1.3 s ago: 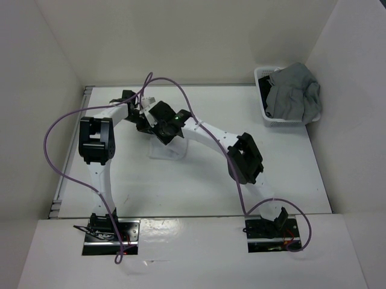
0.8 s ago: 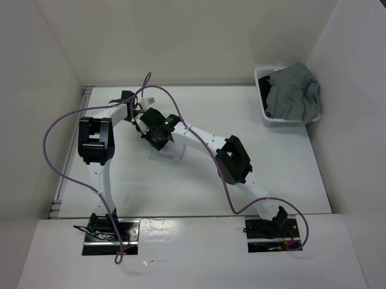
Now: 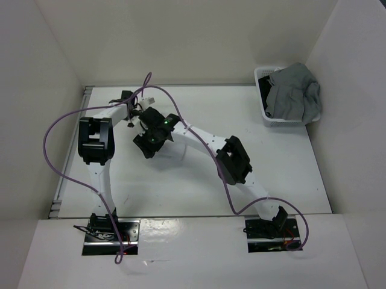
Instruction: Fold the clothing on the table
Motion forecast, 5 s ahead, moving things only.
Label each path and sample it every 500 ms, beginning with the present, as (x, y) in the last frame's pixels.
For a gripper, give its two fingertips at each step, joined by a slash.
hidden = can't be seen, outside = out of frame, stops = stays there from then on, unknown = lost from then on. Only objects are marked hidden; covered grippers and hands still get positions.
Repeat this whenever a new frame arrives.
folded white garment: (168, 145) (157, 141) (144, 138) (142, 138) (135, 141) (135, 141) (135, 141) (141, 142) (154, 145) (167, 148) (173, 149)
robot's left gripper: (157, 135)/(157, 135) (139, 123)/(140, 123) (138, 135)/(149, 134) (132, 145)/(144, 145) (122, 145)/(135, 146) (122, 134)/(136, 135) (130, 139)/(143, 142) (146, 141)/(158, 146) (170, 148)/(180, 155) (152, 117)/(168, 126) (96, 126)/(116, 123)
robot's right gripper: (146, 158)/(152, 151) (151, 145)/(161, 130) (192, 132)/(205, 120) (200, 131)/(214, 120) (213, 128)/(227, 119) (216, 126)/(230, 117) (215, 127)/(229, 117) (215, 127)/(229, 117) (219, 126)/(234, 117) (229, 121)/(245, 114) (268, 112)/(289, 115)

